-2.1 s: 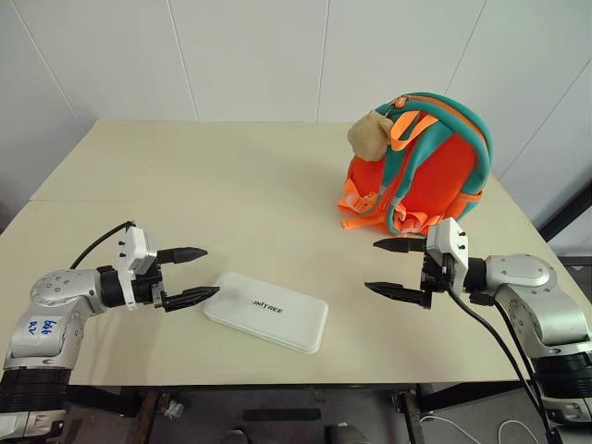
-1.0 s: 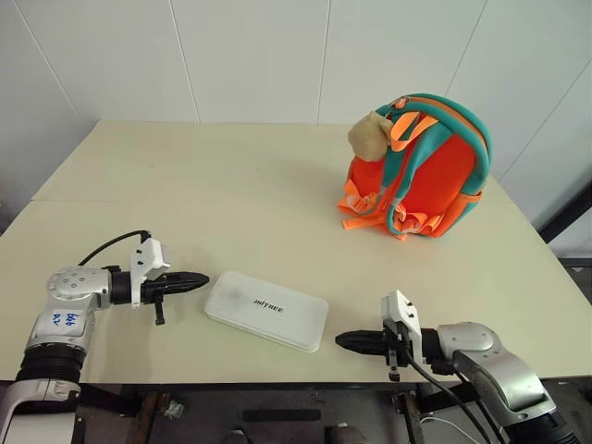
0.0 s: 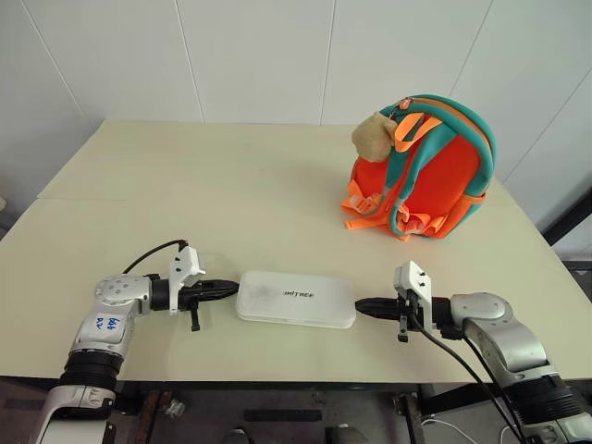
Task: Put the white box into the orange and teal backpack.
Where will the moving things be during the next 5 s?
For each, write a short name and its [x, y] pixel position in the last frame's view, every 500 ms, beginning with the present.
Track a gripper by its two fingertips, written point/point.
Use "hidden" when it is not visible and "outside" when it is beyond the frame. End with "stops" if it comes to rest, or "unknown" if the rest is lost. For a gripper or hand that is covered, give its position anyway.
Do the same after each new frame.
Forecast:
white box: [296, 299] [302, 297] [304, 297] [304, 297] [304, 297] [303, 296] [300, 292] [297, 278] [268, 263] [251, 265] [234, 264]
orange and teal backpack: [420, 166] [420, 166] [420, 166] [420, 166] [420, 166] [420, 166] [420, 166] [420, 166] [419, 166] [416, 164] [399, 168]
tan plush zipper charm: [370, 136] [370, 136] [370, 136] [370, 136] [370, 136] [370, 136] [370, 136] [370, 136] [368, 135] [365, 133] [343, 144]
left gripper: [239, 284]/[239, 289] [242, 282]/[244, 294] [244, 280]/[247, 298] [248, 291]/[244, 299] [258, 295]/[251, 299] [275, 289]/[266, 296] [281, 284]/[274, 289] [277, 272]/[271, 277] [249, 259]/[244, 264] [233, 264]/[228, 269] [216, 265]/[213, 269]
right gripper: [354, 302]/[354, 306] [362, 289]/[360, 302] [368, 280]/[364, 303] [370, 290]/[366, 318] [365, 294]/[359, 326] [348, 289]/[342, 322] [346, 287]/[338, 320] [354, 283]/[345, 314] [374, 238]/[363, 259] [369, 190]/[362, 197] [357, 176]/[351, 177]

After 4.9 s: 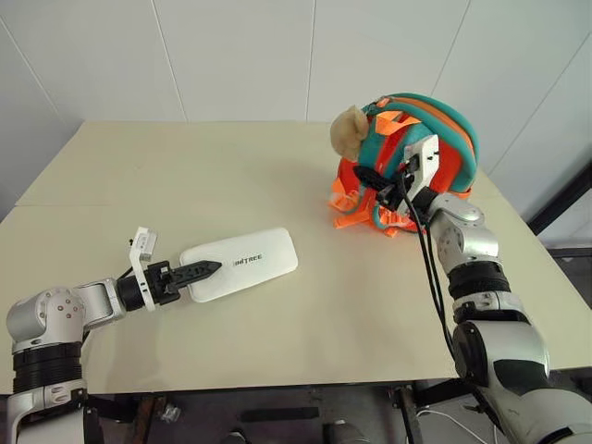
white box: [240, 265] [215, 261] [217, 248] [231, 227] [270, 218] [334, 209] hidden hidden hidden hidden hidden
orange and teal backpack: [407, 163] [373, 191] [368, 228] [371, 234] [371, 235] [370, 236] [367, 238] stops
tan plush zipper charm: [350, 133] [323, 185] [325, 225] [331, 237] [329, 238] [320, 237] [310, 235] [308, 241] [309, 243] [308, 242] [303, 241]
left gripper: [222, 265]/[218, 269] [198, 263]/[195, 268] [197, 254]/[193, 260] [206, 239]/[202, 244] [244, 228]/[238, 230] [314, 212]/[313, 219] [348, 209]/[348, 222] [288, 205]/[292, 242] [269, 215]/[265, 259] [312, 217]/[314, 265] [302, 225]/[310, 243]
right gripper: [360, 168]/[353, 168] [354, 208]/[348, 212] [372, 253]/[368, 258] [368, 265]/[364, 272] [364, 269]/[358, 275] [355, 270]/[350, 276] [349, 273]/[343, 279] [347, 272]/[341, 278] [347, 272]/[341, 278] [343, 271]/[338, 277] [342, 271]/[337, 277]

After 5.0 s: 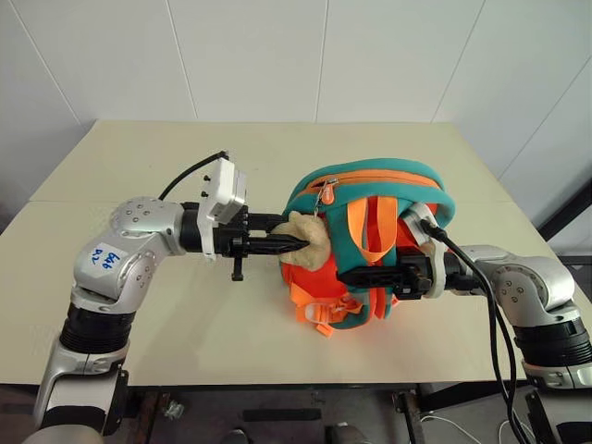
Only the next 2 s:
orange and teal backpack: [364, 239] [345, 234] [350, 232] [355, 231] [356, 234]
tan plush zipper charm: [303, 241] [214, 214] [251, 265] [259, 276] [257, 270]
left gripper: [302, 225]/[310, 243] [215, 198]/[220, 215] [247, 252]/[258, 267] [241, 262]/[254, 288] [220, 254]/[231, 295]
right gripper: [342, 271]/[337, 277] [340, 270]/[335, 277] [333, 259]/[327, 264] [366, 248]/[359, 264] [415, 246]/[404, 281]

